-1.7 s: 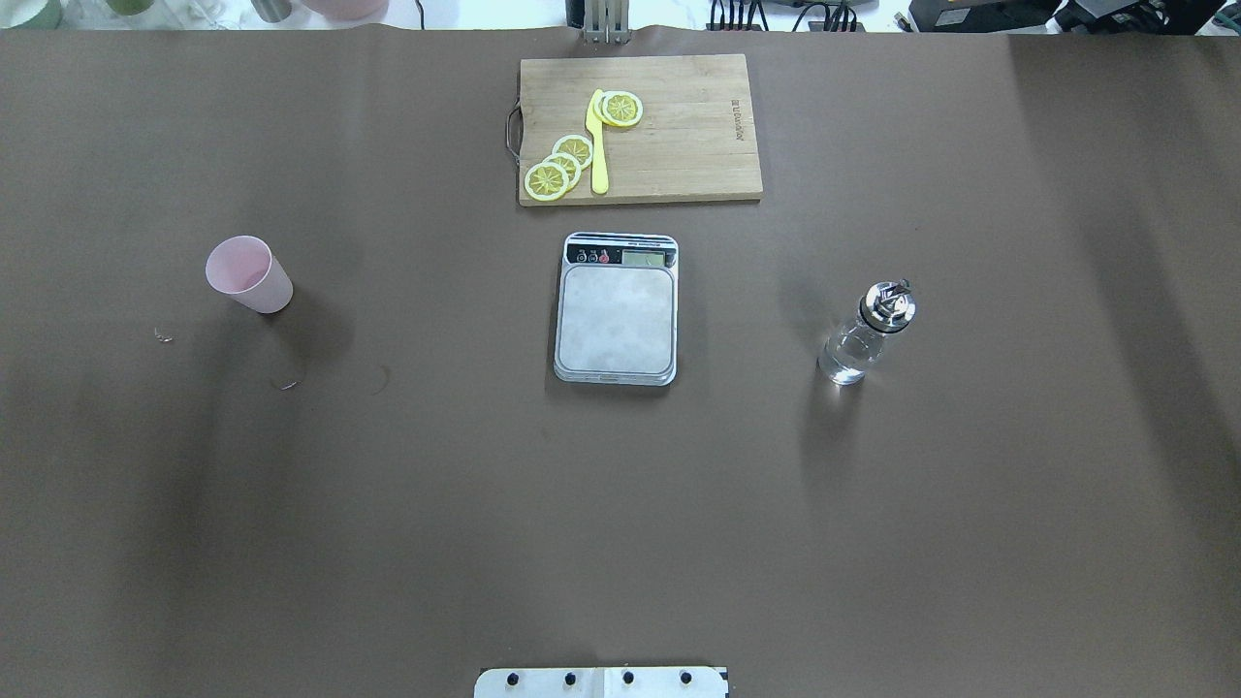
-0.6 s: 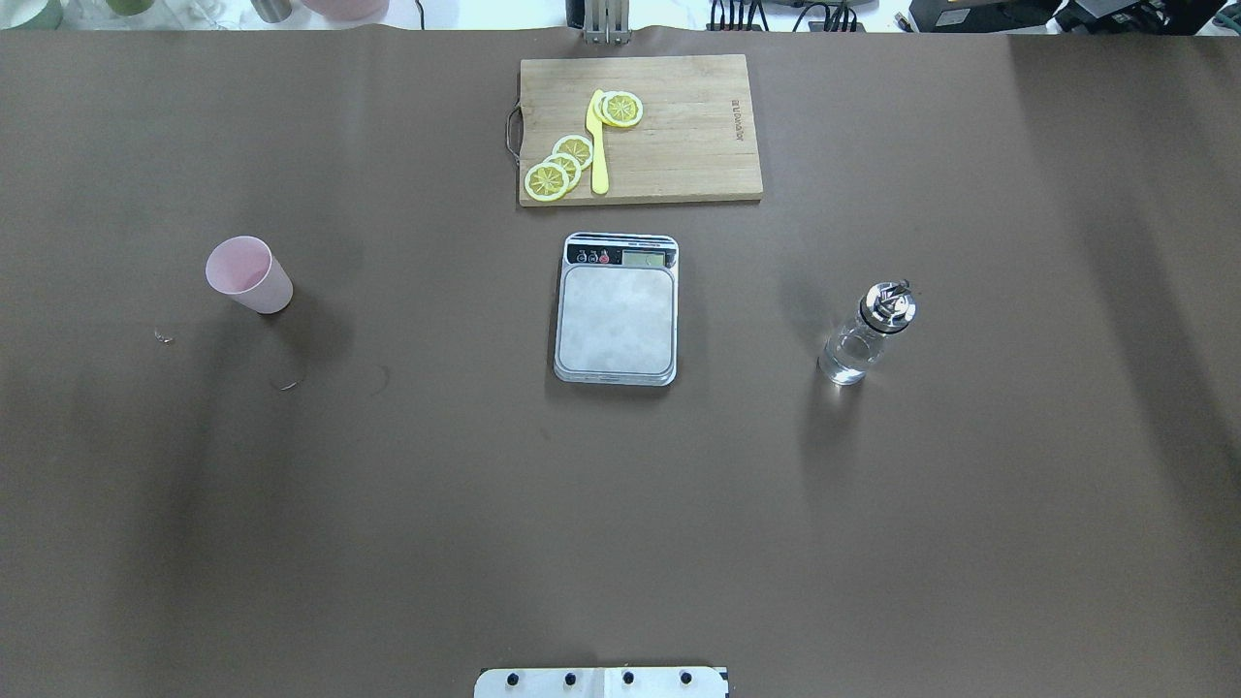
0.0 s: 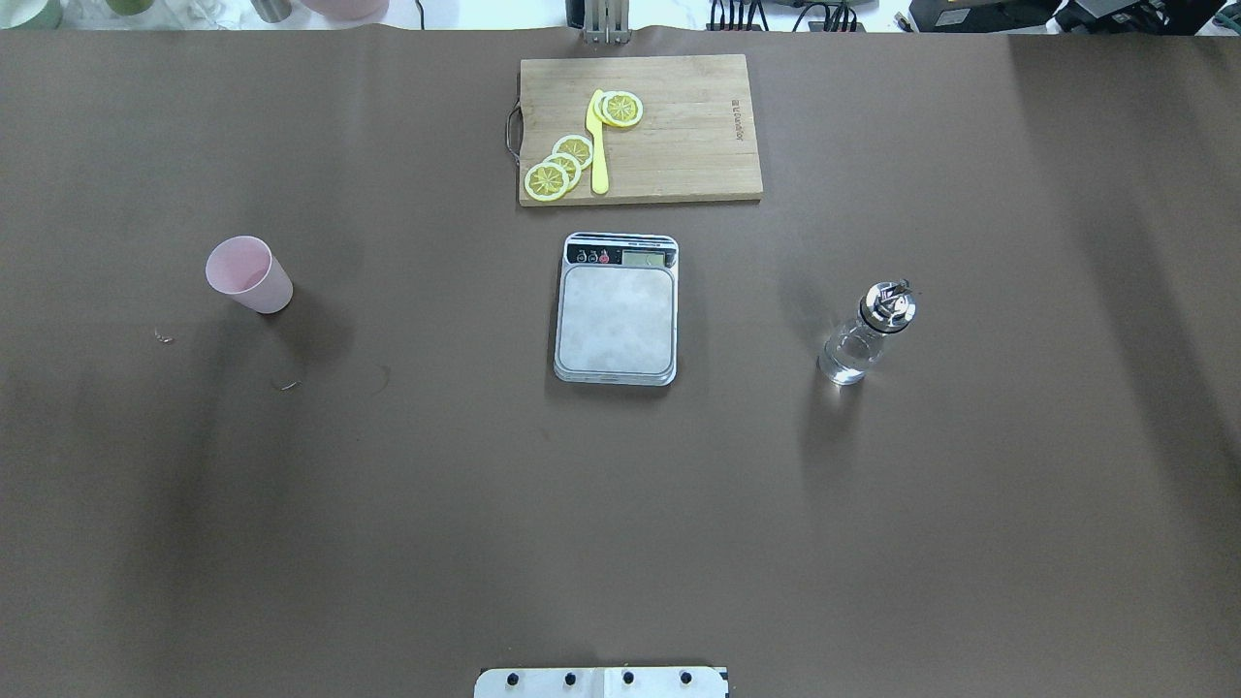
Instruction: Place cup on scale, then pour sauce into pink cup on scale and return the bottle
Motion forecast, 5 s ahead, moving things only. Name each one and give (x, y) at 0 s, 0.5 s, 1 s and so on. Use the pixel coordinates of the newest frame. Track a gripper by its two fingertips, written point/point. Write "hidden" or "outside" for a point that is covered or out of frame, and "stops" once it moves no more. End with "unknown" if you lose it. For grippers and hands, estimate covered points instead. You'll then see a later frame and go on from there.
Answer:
pink cup: (250, 275) (250, 275) (250, 275) (250, 275) (250, 275) (250, 275) (250, 275) (250, 275) (250, 275) (251, 274) (274, 247)
robot's left gripper: outside outside outside outside outside (45, 163)/(125, 162) (163, 226)/(235, 220) (175, 250)/(240, 245) (192, 270)/(245, 267) (213, 272)/(228, 271) (234, 250)/(236, 250)

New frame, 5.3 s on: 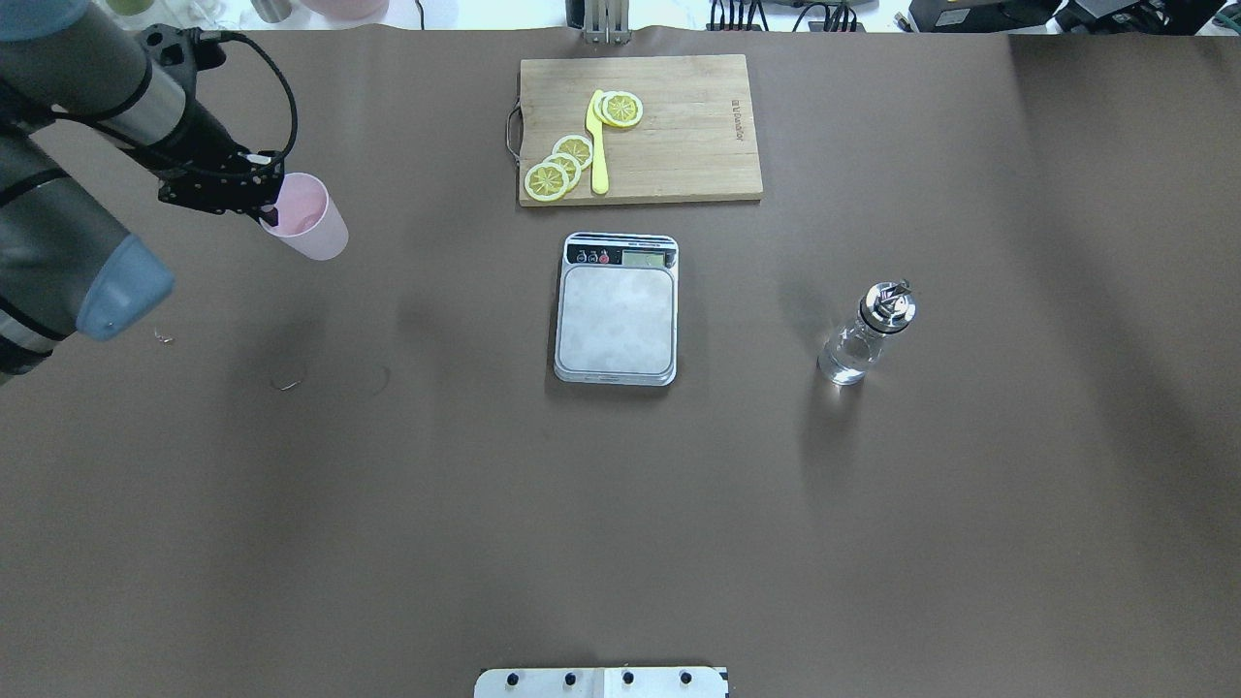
pink cup: (306, 217) (458, 196) (531, 219) (613, 275) stops
robot's left gripper: (275, 215)/(277, 215) (419, 199)/(421, 198) (535, 239)/(536, 239) (582, 278)/(584, 278) (571, 285)/(594, 277) (485, 254)/(558, 231) (410, 244)/(486, 225) (386, 245)/(462, 228) (370, 249)/(446, 238) stops
robot's right gripper: outside outside outside (1197, 61)/outside (1179, 74)/outside (1084, 148)/(1179, 127) (987, 274)/(1079, 253) (944, 351)/(1033, 321) (928, 385)/(1008, 354) (920, 394)/(992, 364) (881, 393)/(949, 363)

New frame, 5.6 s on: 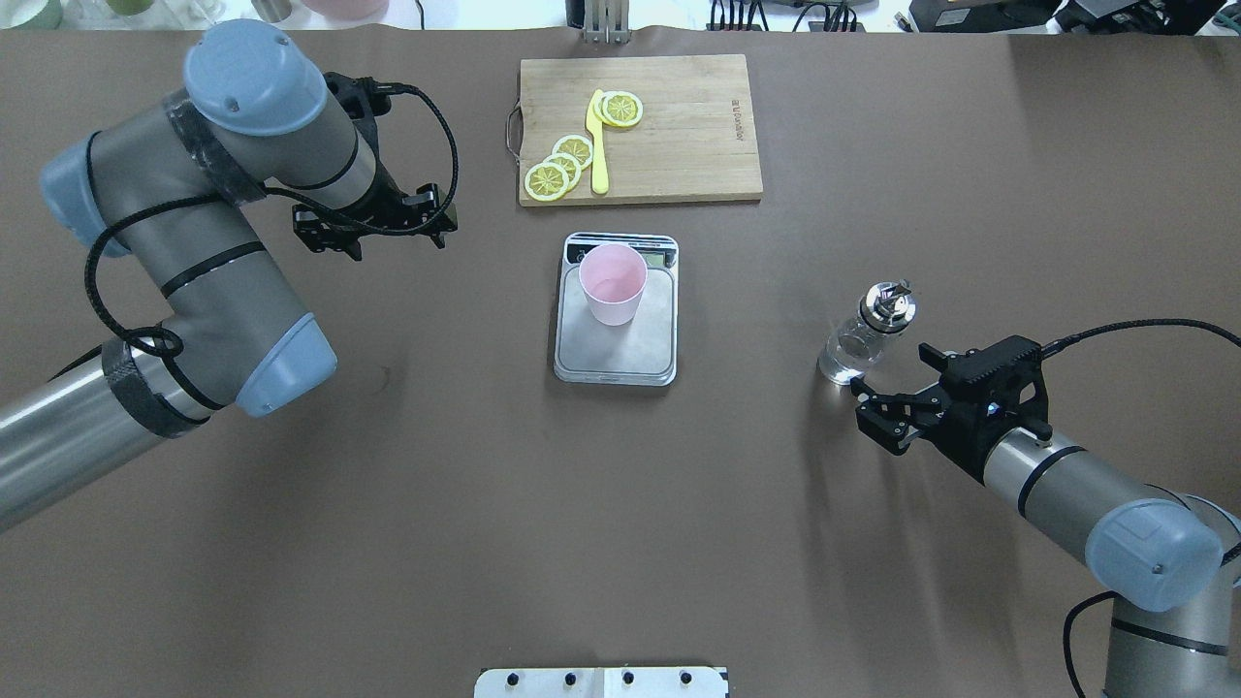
glass bottle with metal spout: (865, 335) (865, 335) (865, 335) (864, 335) (862, 334) (860, 310) (859, 267) (822, 238) (796, 227) (790, 235) (781, 231)
robot's left gripper: (361, 250)/(436, 239) (359, 251)/(434, 241) (358, 252)/(433, 242) (358, 252)/(432, 241) (357, 252)/(432, 242) (353, 246)/(428, 236) (316, 222)/(393, 216) (189, 174)/(269, 186) (112, 158)/(194, 179) (105, 163)/(186, 184) (103, 169)/(184, 188)
robot's right gripper: (853, 384)/(916, 352) (838, 366)/(900, 334) (840, 350)/(901, 318) (833, 341)/(891, 311) (831, 334)/(887, 306) (828, 313)/(874, 290) (821, 246)/(871, 218) (798, 211)/(847, 175) (774, 239)/(813, 197) (762, 246)/(789, 202) (752, 240)/(767, 198)

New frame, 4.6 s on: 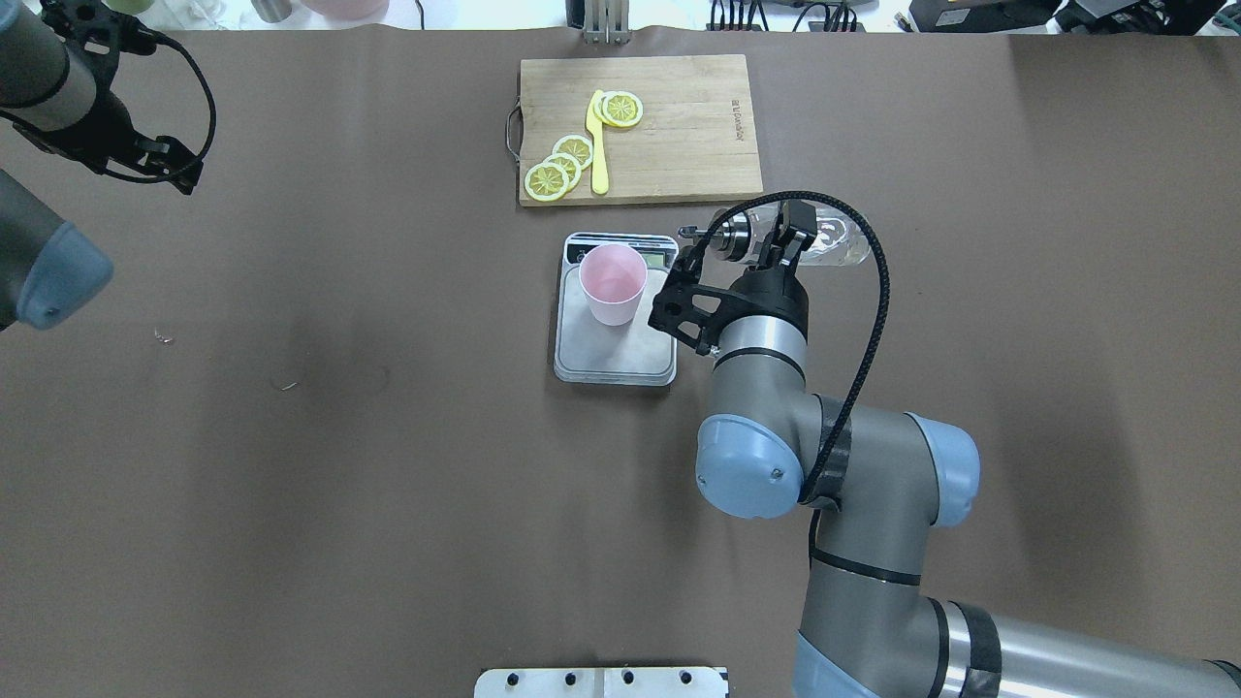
glass bottle with metal spout: (789, 237) (779, 230) (756, 222) (749, 207) (749, 207) (750, 209) (760, 200) (801, 184) (860, 181) (889, 192) (892, 203)
robot's right gripper: (761, 246)/(786, 202) (751, 240)/(765, 199) (735, 234)/(742, 194) (728, 220)/(729, 181) (724, 202)/(724, 164) (727, 216)/(740, 179) (721, 208)/(752, 169) (768, 182)/(817, 149) (840, 174)/(893, 154) (860, 178)/(909, 168) (866, 194)/(914, 184)

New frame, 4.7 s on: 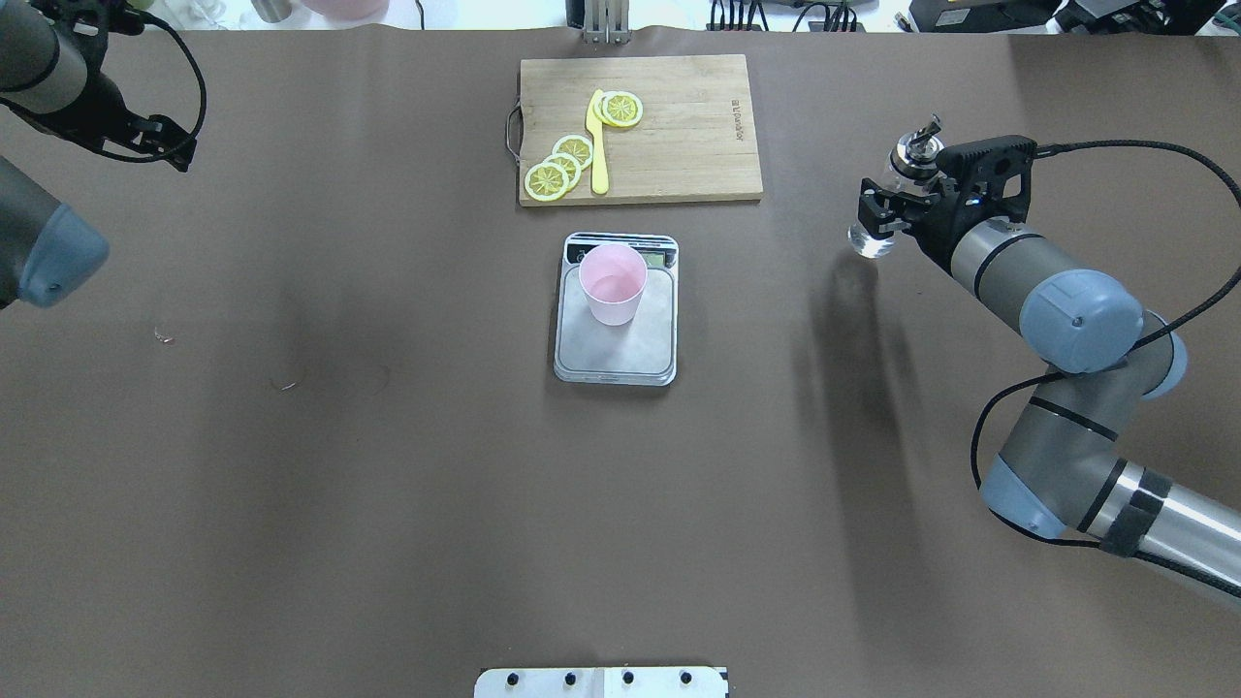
glass bottle with metal spout: (892, 198) (892, 208) (890, 215) (888, 221) (890, 226) stops
robot's left gripper: (101, 144)/(181, 162) (101, 143)/(180, 161) (101, 143)/(181, 161) (101, 143)/(181, 162) (101, 143)/(181, 162) (100, 144)/(180, 163) (91, 143)/(172, 161) (35, 112)/(120, 128) outside outside outside
robot's right gripper: (864, 185)/(913, 175) (864, 200)/(913, 190) (862, 206)/(910, 196) (861, 210)/(908, 199) (851, 214)/(918, 195) (884, 230)/(953, 211) (921, 244)/(993, 223) (1058, 189)/(1137, 175) (1210, 178)/outside outside outside

